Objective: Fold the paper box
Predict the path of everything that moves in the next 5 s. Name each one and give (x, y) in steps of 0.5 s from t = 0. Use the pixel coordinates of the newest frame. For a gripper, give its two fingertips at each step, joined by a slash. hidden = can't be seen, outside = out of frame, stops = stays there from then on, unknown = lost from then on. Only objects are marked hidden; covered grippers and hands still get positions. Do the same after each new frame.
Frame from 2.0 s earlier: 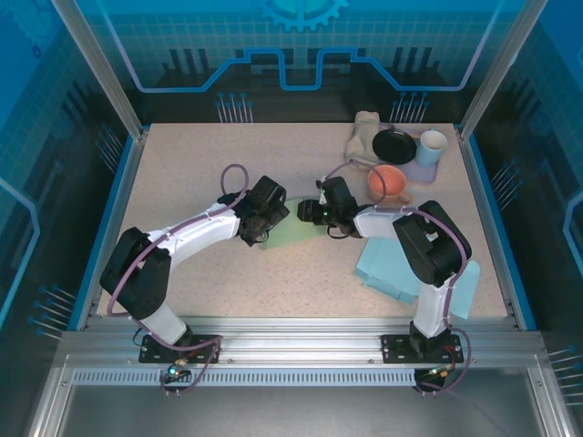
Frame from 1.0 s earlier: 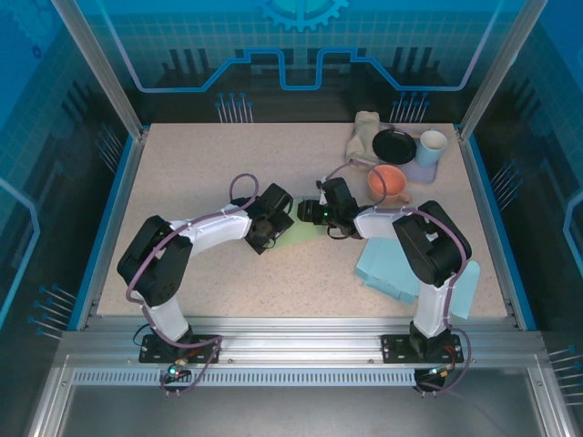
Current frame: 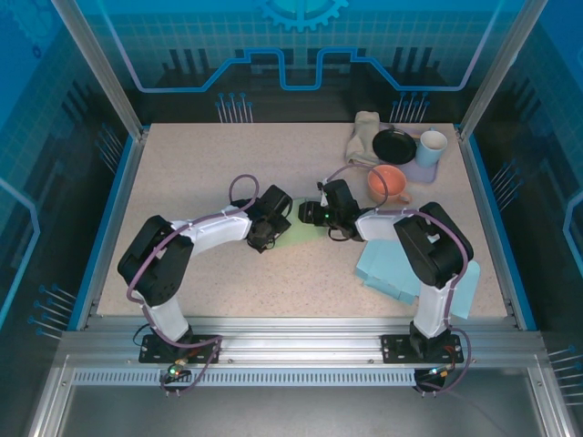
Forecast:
robot's right gripper: (302, 211)/(315, 212) (305, 217)/(318, 217) (301, 223)/(316, 221) (305, 229)/(320, 227) (302, 232)/(316, 230) (302, 234)/(314, 233) stops

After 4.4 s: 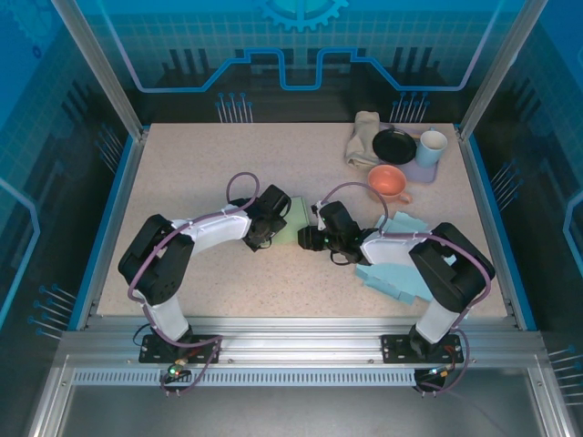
robot's right gripper: (301, 236)/(311, 234) (301, 235)/(312, 233) (302, 234)/(312, 232) (301, 233)/(312, 231) (302, 235)/(312, 233) (301, 235)/(312, 233) (301, 235)/(312, 233) (300, 236)/(311, 234) (301, 236)/(311, 234) (303, 233)/(313, 232) (307, 224)/(318, 221)

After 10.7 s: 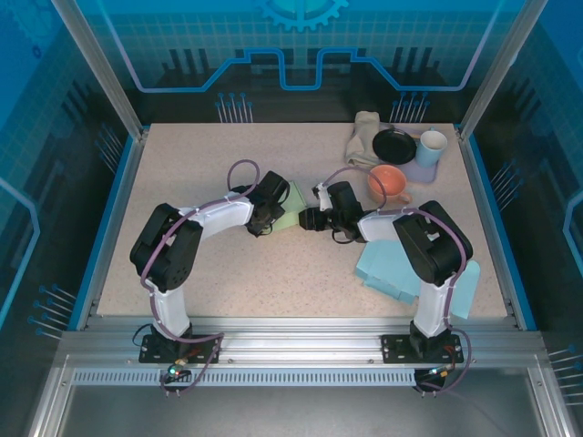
robot's left gripper: (258, 227)/(272, 215) (258, 226)/(272, 214) (258, 226)/(272, 213) (258, 226)/(272, 213) (258, 226)/(272, 213) (258, 223)/(271, 211) (258, 221)/(273, 208) (252, 224)/(274, 212) (250, 179)/(273, 173) (260, 179)/(279, 177) (272, 187)/(288, 184)
robot's right gripper: (300, 218)/(310, 216) (301, 217)/(310, 215) (301, 216)/(312, 214) (306, 218)/(316, 216) (305, 216)/(312, 214) (302, 212)/(308, 211) (298, 209)/(304, 208) (299, 207)/(304, 207) (307, 206)/(308, 207) stops

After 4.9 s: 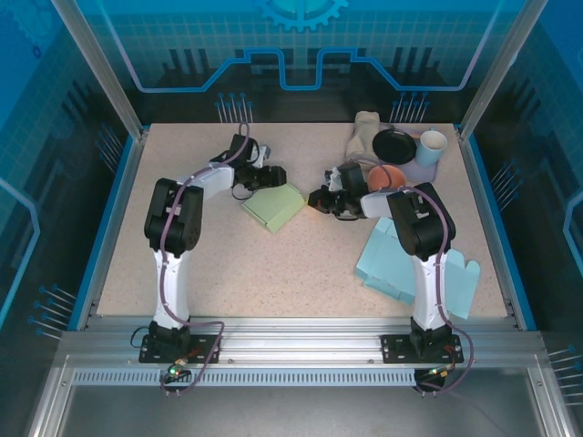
green paper box: (274, 205) (278, 208) (281, 212) (284, 215) (286, 218) (291, 217) (285, 218) (287, 217) (276, 205) (265, 193) (254, 186)
robot's left gripper: (267, 184)/(284, 181) (278, 190)/(294, 187) (275, 193)/(291, 188) (255, 206)/(275, 198) (259, 220)/(278, 212) (270, 226)/(287, 217) (257, 222)/(274, 209) (262, 241)/(281, 229) (271, 233)/(285, 224) (249, 197)/(261, 186) (212, 174)/(223, 162)
robot's right gripper: (307, 203)/(307, 203) (307, 203)/(307, 203) (308, 203)/(308, 203) (320, 217)/(320, 217) (301, 245)/(301, 245) (299, 244)/(299, 244) (299, 243)/(299, 243) (305, 182)/(323, 181) (295, 193)/(309, 190) (287, 194)/(301, 194) (262, 182)/(275, 184)

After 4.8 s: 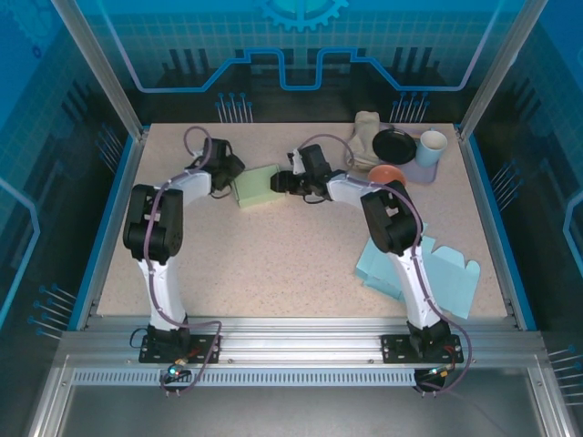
green paper box: (259, 186) (246, 187) (233, 187) stops
flat light blue box blank: (416, 264) (416, 264) (416, 264) (416, 264) (416, 264) (417, 264) (421, 261) (422, 260) (422, 260) (421, 258) (407, 247)
robot's left gripper: (225, 178)/(237, 167) (210, 168)/(222, 155) (198, 149)/(216, 136) (287, 202)/(308, 200) (320, 255)/(340, 257) (338, 273)/(357, 275) (345, 277)/(363, 280) (352, 277)/(370, 280) (357, 285)/(375, 287) (362, 282)/(369, 282) (356, 255)/(356, 255)
robot's right gripper: (271, 185)/(284, 187) (246, 187)/(259, 190) (269, 192)/(286, 192) (341, 211)/(376, 210) (393, 227)/(430, 230) (392, 226)/(429, 230) (385, 227)/(422, 229) stops

